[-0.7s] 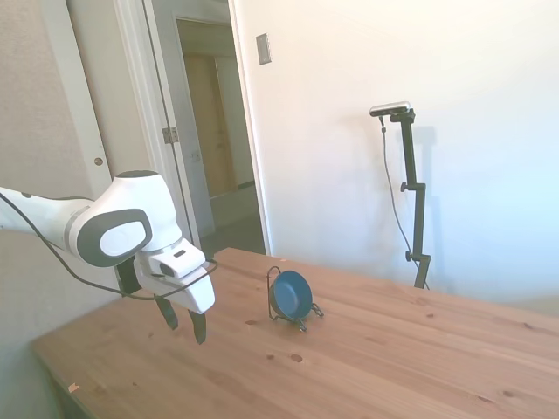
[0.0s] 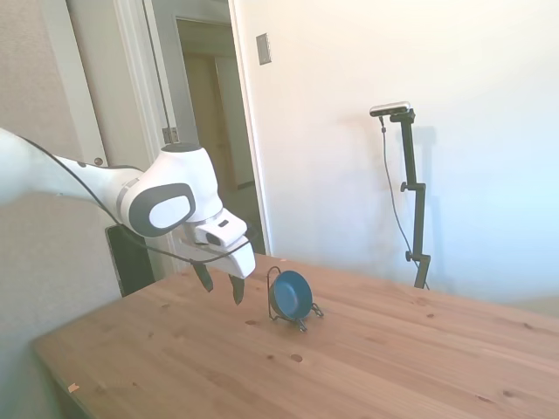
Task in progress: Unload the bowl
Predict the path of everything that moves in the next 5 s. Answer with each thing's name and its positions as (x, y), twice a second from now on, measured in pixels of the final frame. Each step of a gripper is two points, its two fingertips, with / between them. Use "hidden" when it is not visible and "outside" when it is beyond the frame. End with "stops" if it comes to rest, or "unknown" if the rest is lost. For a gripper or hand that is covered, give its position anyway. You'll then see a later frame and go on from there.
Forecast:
blue bowl: (291, 295) (291, 295) (291, 295) (291, 295) (291, 295) (291, 293) (292, 288) (293, 283) (273, 289) (239, 304) (225, 328)
gripper: (239, 300)/(213, 288) (275, 284)/(248, 273) (286, 288)/(258, 276) (292, 293)/(263, 280) (290, 293)/(262, 280) (283, 291)/(267, 284) (276, 290)/(273, 288) (274, 278)/(274, 278) (258, 272)/(258, 272) (213, 291)/(213, 291) (199, 329)/(199, 329)

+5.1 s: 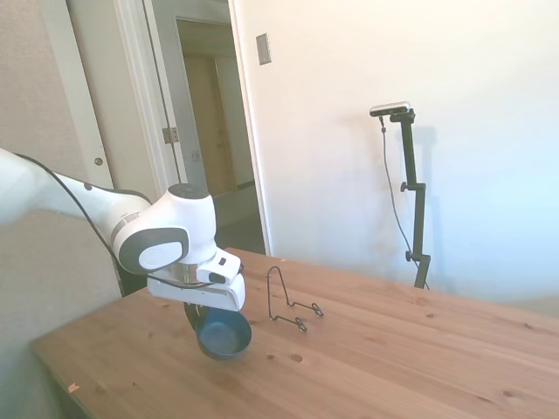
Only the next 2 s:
blue bowl: (224, 333) (227, 347) (230, 351) (233, 354) (236, 357)
gripper: (200, 334)/(200, 334) (207, 347)/(207, 347) (219, 362)/(217, 362) (228, 361)/(212, 359) (235, 344)/(209, 341)

